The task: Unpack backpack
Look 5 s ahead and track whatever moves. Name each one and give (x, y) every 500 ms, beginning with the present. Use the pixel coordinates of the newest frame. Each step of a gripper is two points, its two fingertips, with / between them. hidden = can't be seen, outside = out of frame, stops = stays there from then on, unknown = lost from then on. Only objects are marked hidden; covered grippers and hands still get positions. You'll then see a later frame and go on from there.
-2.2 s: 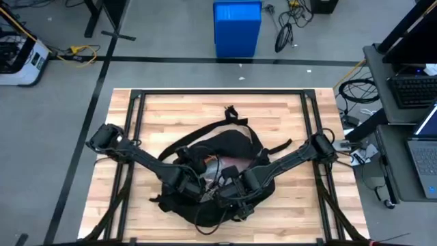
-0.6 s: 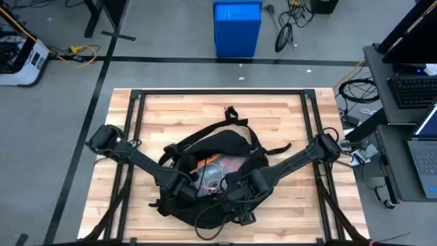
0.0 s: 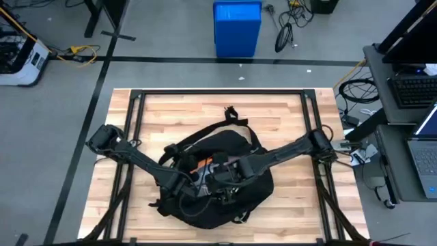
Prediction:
white cable: hidden hidden hidden hidden hidden hidden hidden hidden hidden (229, 135) (248, 131)
right gripper: (212, 195)/(208, 184) (211, 193)/(207, 182) (209, 193)/(205, 182) (209, 192)/(205, 183) (209, 191)/(207, 185) (209, 190)/(207, 185) (210, 189)/(208, 186) (215, 179)/(213, 176) (223, 162)/(221, 159) (231, 146)/(229, 143) (258, 130)/(257, 127)

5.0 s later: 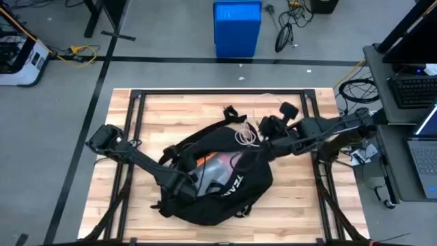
white cable: (248, 131) (264, 101) hidden hidden hidden (274, 116) stops
left gripper: (190, 198)/(193, 196) (186, 204)/(188, 202) (186, 205)/(188, 203) (186, 206)/(188, 204) (186, 207)/(188, 205) (188, 206)/(190, 204) (190, 206)/(192, 204) (190, 206)/(192, 204) (189, 207)/(192, 204) (187, 209)/(192, 204) (183, 210)/(190, 204)
right gripper: (258, 130)/(257, 127) (257, 122)/(256, 119) (260, 123)/(259, 118) (264, 125)/(262, 116) (268, 127)/(266, 115) (249, 152)/(247, 141) (223, 188)/(219, 178) (210, 191)/(206, 182) (215, 194)/(211, 186) (219, 196)/(216, 190) (220, 196)/(218, 192)

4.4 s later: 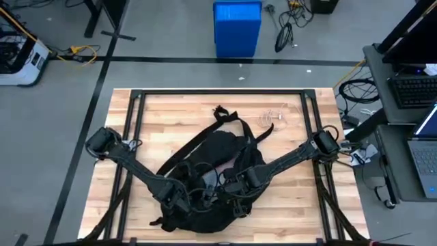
black backpack: (212, 179) (212, 179) (212, 179) (212, 179) (212, 179) (212, 175) (212, 169) (212, 169) (212, 169) (210, 170) (209, 172)
left gripper: (188, 208)/(192, 204) (184, 210)/(191, 204) (180, 211)/(189, 204) (185, 208)/(194, 201) (191, 205)/(199, 198) (197, 204)/(202, 199) (198, 205)/(201, 202) (198, 206)/(200, 203) (196, 208)/(199, 205) (192, 211)/(194, 208) (187, 216)/(190, 213)
right gripper: (218, 195)/(215, 189) (220, 196)/(217, 192) (221, 197)/(220, 194) (222, 197)/(221, 194) (224, 198)/(222, 195) (224, 198)/(223, 195) (224, 198)/(222, 195) (223, 199)/(221, 195) (222, 199)/(218, 192) (219, 195)/(215, 187) (215, 191)/(210, 181)

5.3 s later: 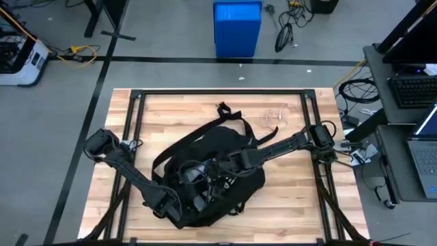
left gripper: (184, 221)/(186, 218) (184, 221)/(187, 219) (187, 221)/(189, 218) (186, 220)/(189, 217) (184, 220)/(187, 218) (185, 214)/(188, 211) (188, 210)/(191, 207) stops
right gripper: (212, 187)/(206, 176) (211, 187)/(204, 176) (211, 188)/(205, 177) (212, 188)/(206, 177) (214, 188)/(208, 177) (214, 188)/(208, 177) (213, 187)/(208, 178) (212, 185)/(209, 180) (213, 183)/(211, 179) (214, 181)/(212, 177) (218, 167)/(216, 162)

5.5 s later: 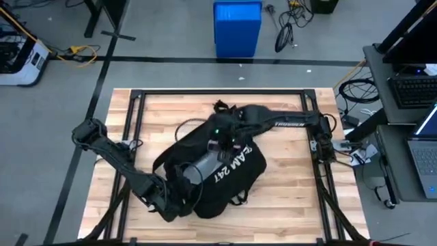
black backpack: (210, 167) (210, 169) (208, 172) (206, 176) stops
black smartphone: (223, 150) (228, 134) (238, 119) (252, 102) (264, 91) (268, 102) (271, 108) (275, 110) (278, 114) stops
left gripper: (184, 210)/(187, 207) (188, 210)/(191, 207) (187, 214)/(190, 211) (181, 216)/(184, 214) (177, 218)/(180, 215) (180, 215)/(182, 212) stops
right gripper: (223, 152)/(221, 148) (229, 134)/(228, 131) (240, 119)/(237, 115) (252, 100)/(250, 97) (263, 89)/(261, 86) (269, 100)/(266, 97) (274, 105)/(271, 103) (277, 106)/(275, 103) (279, 109)/(276, 106) (280, 111)/(277, 108) (283, 115)/(275, 107)

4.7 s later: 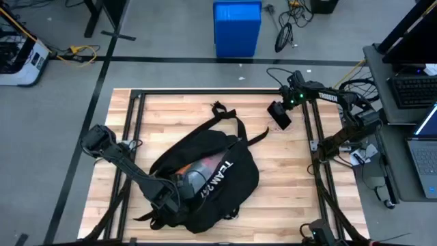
left gripper: (182, 213)/(184, 210) (182, 213)/(184, 210) (182, 213)/(184, 210) (182, 213)/(184, 210) (182, 213)/(185, 210) (182, 213)/(185, 210) (182, 213)/(185, 210) (181, 213)/(184, 210) (180, 214)/(184, 210) (176, 215)/(187, 206) (184, 205)/(198, 198)
right gripper: (280, 111)/(277, 108) (285, 118)/(274, 107) (283, 112)/(276, 103) (275, 128)/(263, 117) (255, 149)/(245, 138) (235, 170)/(228, 159) (221, 187)/(216, 177) (227, 188)/(224, 182) (232, 192)/(230, 188) (229, 189)/(227, 184) (229, 189)/(227, 184)

